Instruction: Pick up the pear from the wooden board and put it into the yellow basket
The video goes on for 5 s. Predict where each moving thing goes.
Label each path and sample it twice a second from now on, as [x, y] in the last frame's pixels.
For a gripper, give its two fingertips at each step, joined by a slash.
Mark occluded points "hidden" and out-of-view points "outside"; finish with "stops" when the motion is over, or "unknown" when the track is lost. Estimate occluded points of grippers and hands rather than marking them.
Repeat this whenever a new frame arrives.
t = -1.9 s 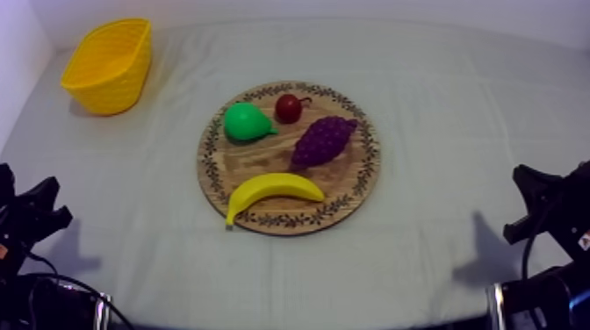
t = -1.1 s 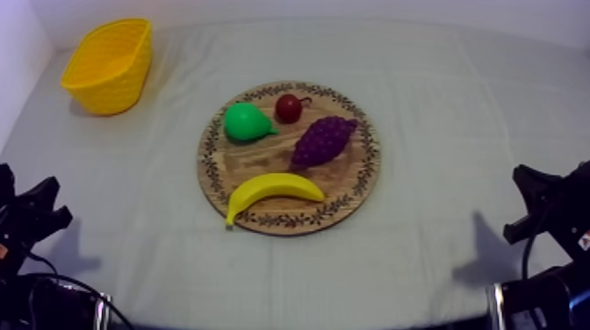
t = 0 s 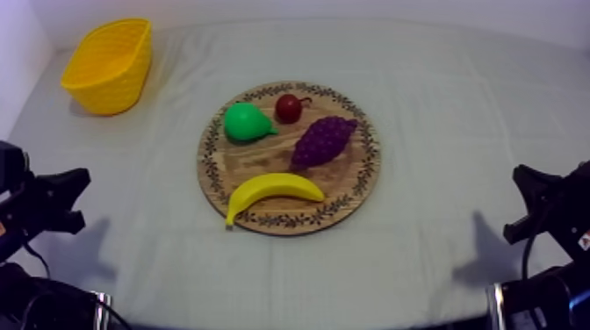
robot's left gripper: [88, 176]/[88, 176] [99, 148]/[99, 148] [142, 116]/[142, 116] [193, 76]/[193, 76] [223, 72]/[223, 72] [223, 69]/[223, 69] [210, 57]/[221, 85] [210, 63]/[227, 108] [221, 92]/[237, 132] [231, 104]/[246, 142] [237, 112]/[250, 138]

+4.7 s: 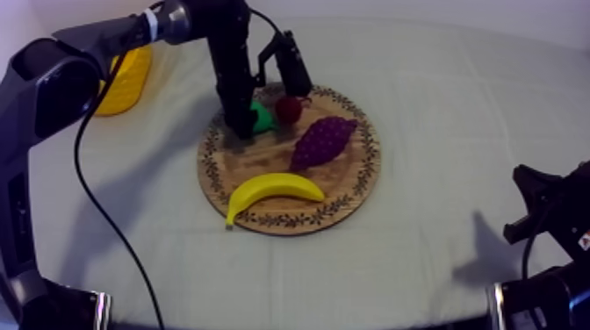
green pear: [251, 119] [251, 112] [249, 100] [238, 72] [222, 55] [191, 33] [128, 11] [78, 16] [74, 23] [83, 33] [91, 42]
robot's left gripper: [234, 109]/[249, 142] [237, 113]/[250, 139] [228, 101]/[242, 128] [216, 71]/[232, 101] [201, 68]/[218, 97] [171, 48]/[193, 70] [109, 28]/[137, 37] [56, 40]/[85, 38] [58, 38]/[87, 34] [64, 44]/[93, 40] [76, 57]/[104, 53]

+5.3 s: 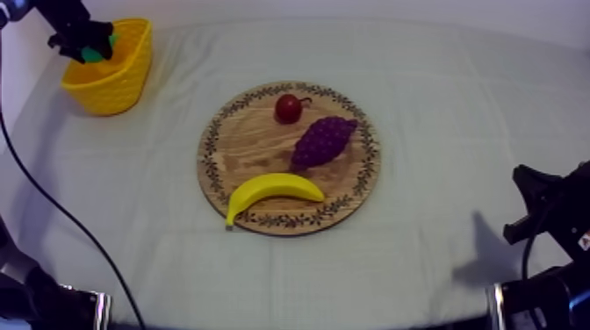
robot's left gripper: [83, 65]/[110, 62] [86, 73]/[114, 71] [78, 78]/[118, 75] [71, 65]/[109, 63] [58, 52]/[94, 49] [47, 37]/[72, 35] [33, 35]/[44, 35] [21, 80]/[22, 80] [27, 146]/[27, 146] [49, 182]/[49, 182] [51, 184]/[51, 184]

